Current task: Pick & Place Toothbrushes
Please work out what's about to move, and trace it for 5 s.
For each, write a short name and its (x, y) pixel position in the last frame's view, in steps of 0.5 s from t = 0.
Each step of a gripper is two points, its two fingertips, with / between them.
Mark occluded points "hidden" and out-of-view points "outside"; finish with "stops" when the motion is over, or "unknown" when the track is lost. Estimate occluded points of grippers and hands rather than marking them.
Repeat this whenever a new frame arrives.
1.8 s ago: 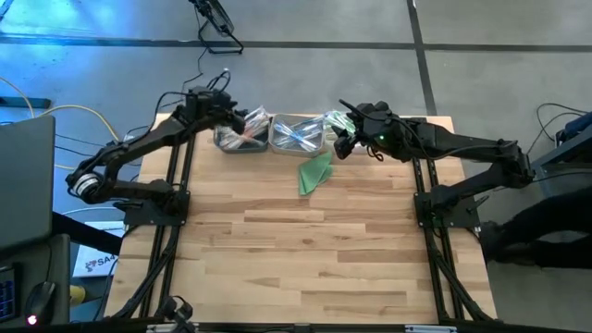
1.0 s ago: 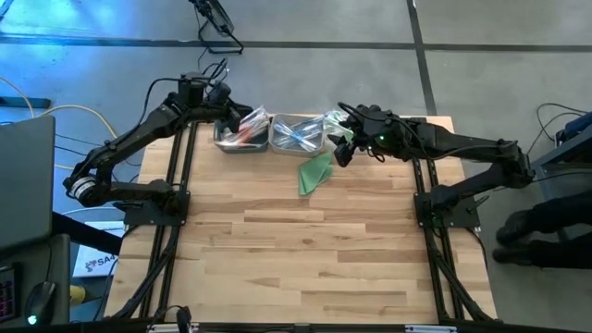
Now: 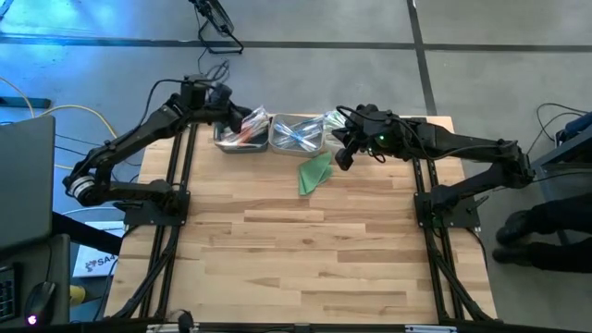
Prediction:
robot's left gripper: (252, 111)/(252, 111) (273, 151)/(273, 152) (283, 166)/(283, 166) (283, 179)/(283, 179) (282, 168)/(282, 169) (282, 162)/(282, 162) stops
robot's right gripper: (333, 132)/(333, 132) (331, 135)/(331, 135) (322, 156)/(322, 156) (302, 183)/(303, 183) (312, 180)/(312, 180) (347, 178)/(347, 178) (371, 173)/(371, 173) (386, 180)/(386, 180) (397, 180)/(397, 179) (398, 183)/(398, 183) (378, 200)/(378, 200)

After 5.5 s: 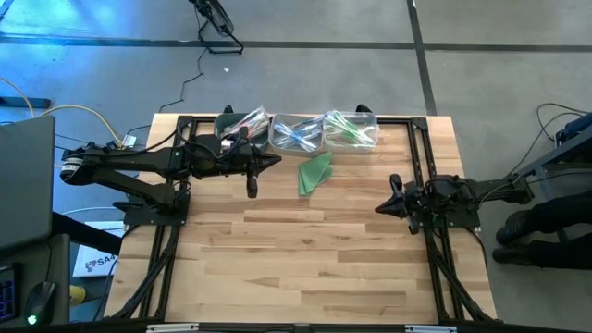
robot's left gripper: (281, 158)/(281, 158) (281, 158)/(281, 158) (262, 165)/(262, 165) (230, 169)/(230, 169) (211, 178)/(211, 178) (212, 185)/(212, 185) (232, 205)/(232, 205) stops

